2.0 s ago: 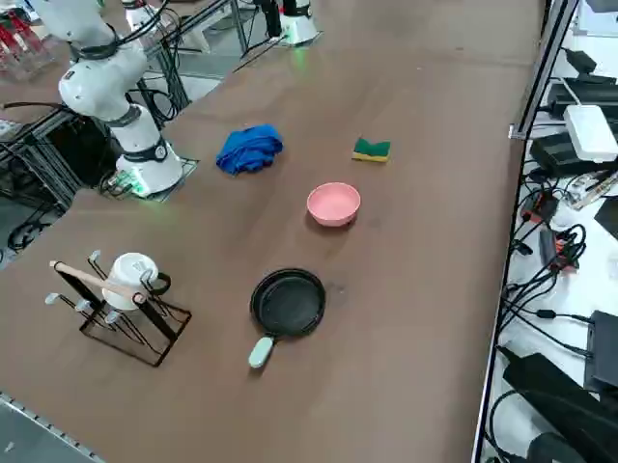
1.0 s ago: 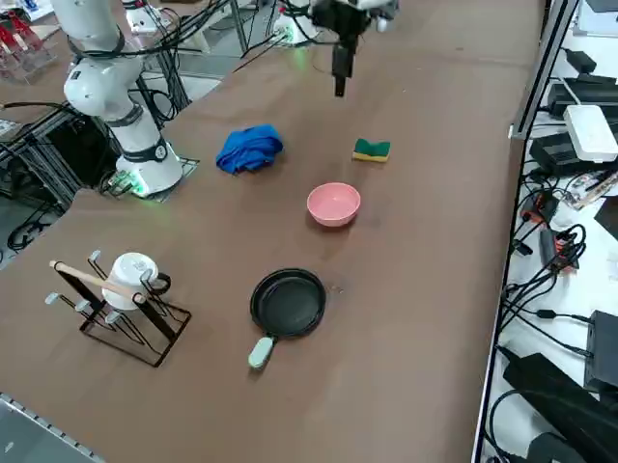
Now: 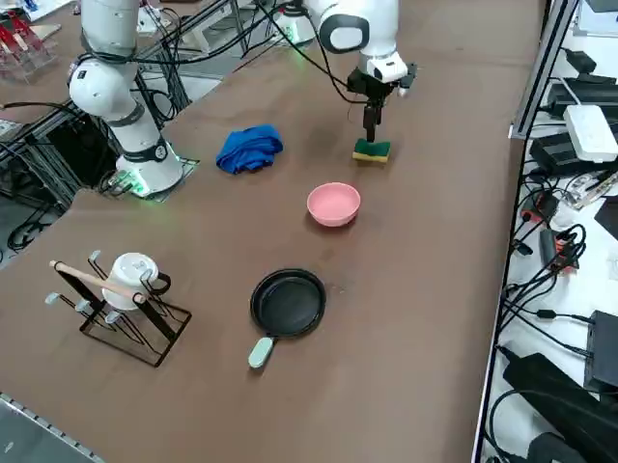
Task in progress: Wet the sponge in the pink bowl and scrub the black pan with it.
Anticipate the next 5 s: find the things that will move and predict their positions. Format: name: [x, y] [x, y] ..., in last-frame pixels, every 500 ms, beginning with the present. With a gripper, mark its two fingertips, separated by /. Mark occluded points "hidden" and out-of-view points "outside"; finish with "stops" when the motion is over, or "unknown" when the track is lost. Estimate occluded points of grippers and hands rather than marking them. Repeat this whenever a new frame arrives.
green and yellow sponge: [372, 150] [372, 150] [372, 151] [371, 151] [364, 159] [351, 175] [337, 191] [334, 200] [333, 208] [321, 209] [303, 232]
gripper: [371, 141]/[378, 124] [371, 151]/[377, 133] [370, 157]/[375, 141] [371, 157]/[373, 151] [366, 153]/[366, 151] [350, 160]/[350, 158] [336, 191]/[336, 188] [331, 211]/[331, 208] [332, 217]/[332, 215] [327, 205]/[327, 203] [291, 246]/[291, 243]

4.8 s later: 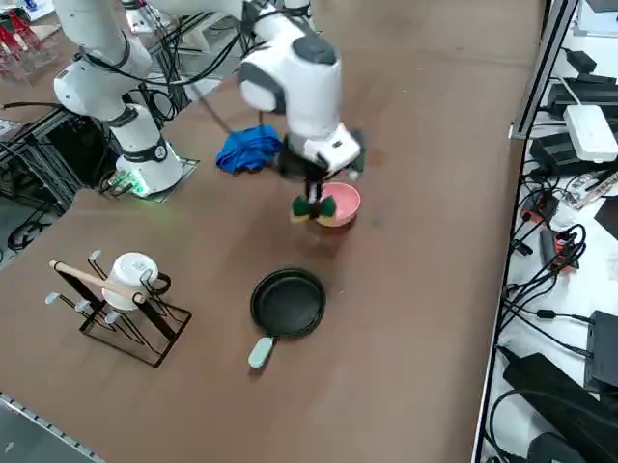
green and yellow sponge: [313, 209] [294, 254] [275, 298] [286, 306] [298, 300] [284, 298] [267, 317] [289, 306] [302, 297] [287, 295] [274, 298]
gripper: [312, 216]/[312, 214] [280, 270]/[280, 267] [271, 303]/[271, 300] [278, 322]/[278, 318] [302, 296]/[302, 293] [283, 294]/[283, 291] [269, 318]/[269, 315] [285, 324]/[285, 321] [307, 291]/[307, 288] [293, 280]/[293, 277] [271, 301]/[271, 298]

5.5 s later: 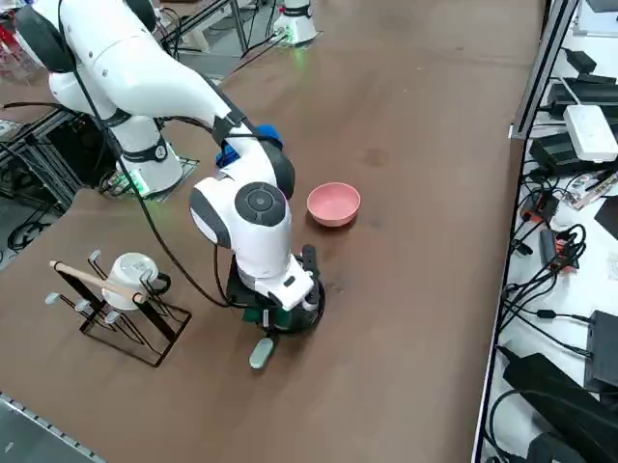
green and yellow sponge: [267, 316] [282, 304] [297, 292] [315, 262] [334, 216] [353, 169] [361, 156] [364, 155] [367, 153] stops
gripper: [267, 321]/[267, 317] [288, 319]/[288, 316] [308, 293]/[308, 291] [305, 275]/[305, 272] [327, 224]/[327, 222] [353, 171]/[353, 169] [370, 141]/[371, 139] [368, 147]/[369, 145] [367, 157]/[367, 155] [368, 159]/[370, 151] [377, 149]/[383, 131]

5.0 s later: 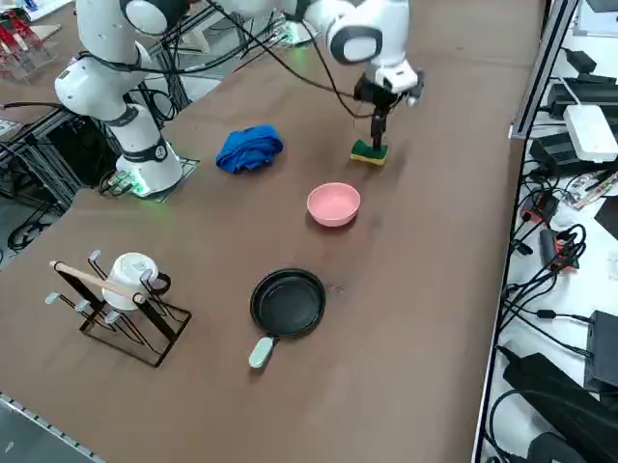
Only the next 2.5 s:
gripper: [377, 149]/[383, 131] [379, 126]/[386, 110] [376, 111]/[382, 95] [362, 106]/[367, 85] [332, 100]/[345, 75] [301, 80]/[319, 57]

